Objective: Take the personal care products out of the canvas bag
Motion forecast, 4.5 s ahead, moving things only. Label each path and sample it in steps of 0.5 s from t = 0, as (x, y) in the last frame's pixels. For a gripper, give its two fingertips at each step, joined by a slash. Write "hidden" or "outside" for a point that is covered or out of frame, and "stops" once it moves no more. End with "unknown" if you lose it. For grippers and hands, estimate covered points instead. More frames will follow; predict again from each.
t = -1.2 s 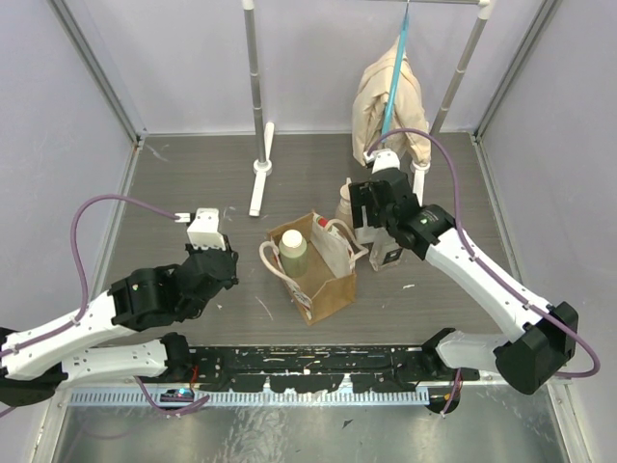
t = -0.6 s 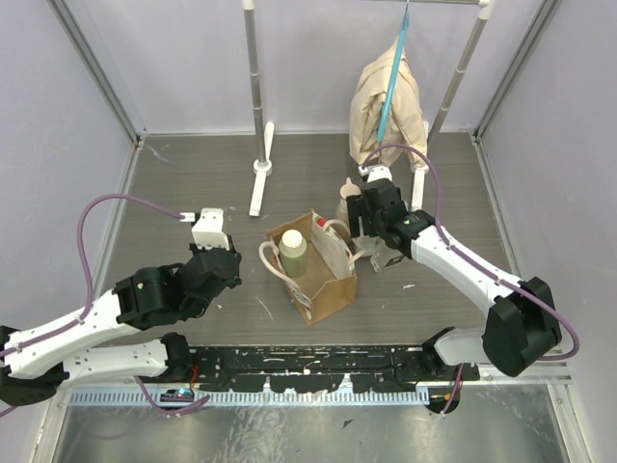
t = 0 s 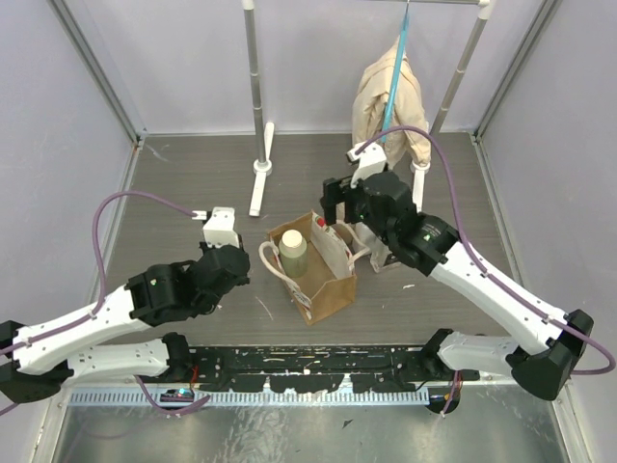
green bottle with cream cap: (293, 254) (293, 254) (293, 254) (293, 249) (297, 221) (307, 182) (316, 194) (321, 212) stops
brown canvas bag: (313, 268) (313, 268) (313, 268) (313, 268) (304, 264) (288, 254) stops
robot's left gripper: (243, 253)/(247, 253) (243, 252)/(246, 253) (243, 252)/(247, 253) (242, 252)/(246, 252) (240, 251)/(243, 251) (239, 250)/(242, 251) (235, 252)/(243, 252) (211, 258)/(238, 257) (197, 250)/(236, 248) (178, 218)/(216, 209)
robot's right gripper: (323, 200)/(357, 189) (288, 238)/(315, 222) (282, 247)/(304, 233) (286, 244)/(302, 234) (280, 203)/(297, 192) (308, 157)/(328, 150) (308, 183)/(325, 177) (302, 186)/(331, 178) (319, 167)/(353, 161) (352, 181)/(390, 179)

